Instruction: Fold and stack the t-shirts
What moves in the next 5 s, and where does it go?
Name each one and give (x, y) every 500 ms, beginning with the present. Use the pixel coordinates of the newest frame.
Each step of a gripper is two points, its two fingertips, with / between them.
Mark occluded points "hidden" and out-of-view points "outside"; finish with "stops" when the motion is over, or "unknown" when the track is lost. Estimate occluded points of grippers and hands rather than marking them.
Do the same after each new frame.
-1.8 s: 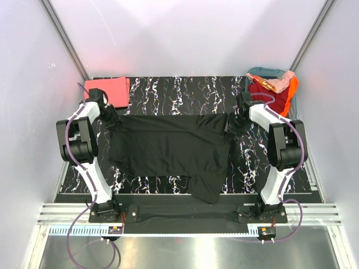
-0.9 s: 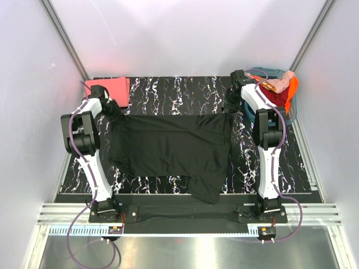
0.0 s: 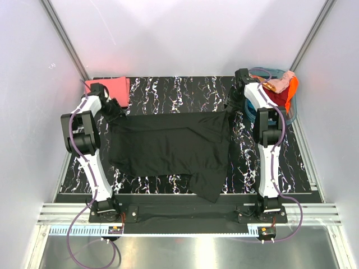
left gripper: (125, 115)/(113, 122) (124, 128)/(112, 136) (126, 144)/(112, 153) (128, 155)/(113, 165) (127, 154)/(115, 164) stops
right gripper: (225, 107)/(232, 112) (206, 123)/(219, 123) (196, 146)/(213, 143) (194, 163)/(212, 160) (201, 167)/(218, 163) (212, 188)/(226, 185) (216, 198)/(228, 198) (215, 199)/(224, 199) (216, 188)/(223, 189) (220, 170)/(226, 172) (222, 162)/(228, 163)

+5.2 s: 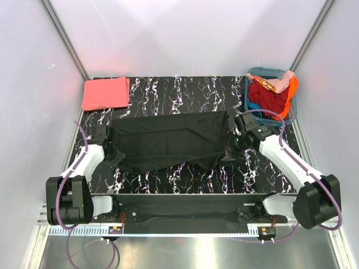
black t-shirt: (169, 141) (169, 142) (169, 142) (168, 140) (169, 139) (168, 147) (168, 150) stops
left gripper: (125, 155)/(113, 167) (123, 154)/(112, 167) (123, 154)/(112, 167) (117, 160)/(109, 173) (112, 154)/(103, 167) (112, 162)/(104, 176) (111, 164)/(103, 179) (116, 168)/(106, 181) (117, 169)/(107, 182) (117, 169)/(106, 182) (115, 167)/(105, 180)
right gripper: (223, 159)/(229, 160) (223, 161)/(229, 163) (223, 161)/(229, 163) (221, 150)/(226, 152) (222, 149)/(228, 151) (224, 164)/(230, 165) (224, 170)/(230, 171) stops

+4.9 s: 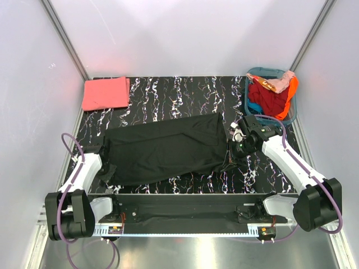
black t-shirt: (167, 151) (167, 146) (167, 143) (167, 144) (170, 152) (170, 153) (173, 144) (178, 134) stops
left gripper: (116, 168)/(106, 182) (111, 159)/(102, 173) (111, 158)/(103, 172) (114, 161)/(104, 176) (114, 153)/(102, 171) (132, 142)/(114, 152) (138, 125)/(121, 132) (140, 118)/(122, 125) (132, 135)/(115, 145) (129, 144)/(113, 154) (129, 149)/(114, 157)
right gripper: (222, 169)/(228, 170) (220, 160)/(226, 161) (219, 147)/(225, 148) (217, 148)/(223, 149) (217, 160)/(230, 162) (208, 141)/(222, 142) (210, 128)/(224, 129) (214, 119)/(230, 121) (209, 133)/(225, 135) (208, 140)/(224, 142) (208, 143)/(225, 145)

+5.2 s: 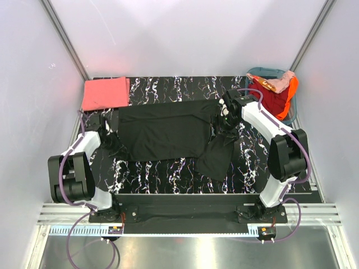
black t-shirt: (178, 134) (175, 137) (172, 140) stops
left gripper: (128, 152)/(114, 158) (123, 156)/(111, 167) (118, 157)/(106, 174) (116, 160)/(104, 175) (115, 160)/(104, 174) (114, 159)/(103, 174) (114, 158)/(103, 173) stops
right gripper: (209, 143)/(225, 146) (210, 145)/(226, 148) (211, 148)/(227, 150) (213, 154)/(229, 156) (212, 157)/(229, 159) (212, 156)/(228, 159) (214, 161)/(229, 165) (218, 175)/(230, 181) (214, 181)/(225, 184) (218, 180)/(223, 183) (220, 168)/(225, 170)

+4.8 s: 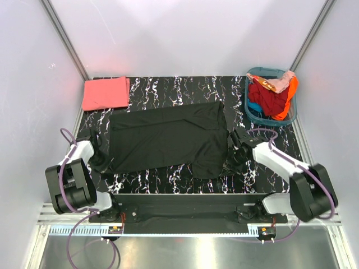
black t-shirt: (171, 140) (168, 137) (167, 130) (167, 128) stops
left gripper: (114, 158)/(103, 172) (112, 154)/(101, 168) (109, 142)/(99, 153) (110, 130)/(100, 140) (110, 125)/(101, 135) (112, 121)/(102, 130) (113, 118)/(103, 128) (111, 113)/(100, 122) (123, 127)/(108, 139) (124, 132)/(109, 144) (124, 133)/(109, 145)
right gripper: (221, 173)/(226, 175) (217, 157)/(223, 159) (224, 130)/(229, 133) (220, 117)/(225, 119) (219, 108)/(224, 110) (217, 104)/(222, 107) (216, 106)/(222, 109) (211, 101)/(222, 105) (203, 116)/(213, 121) (216, 132)/(228, 134) (221, 135)/(230, 138)

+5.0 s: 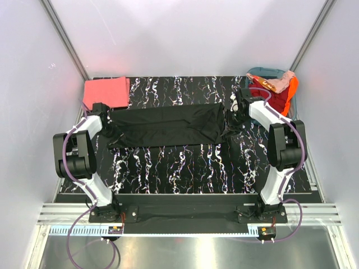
right gripper: (221, 136)/(231, 138) (221, 137)/(229, 140) (222, 136)/(228, 138) (224, 134)/(230, 136) (225, 137)/(233, 138) (224, 141)/(232, 142) (221, 142)/(230, 143) (224, 141)/(231, 142) (227, 135)/(235, 138) (206, 118)/(217, 122) (195, 122)/(203, 126)

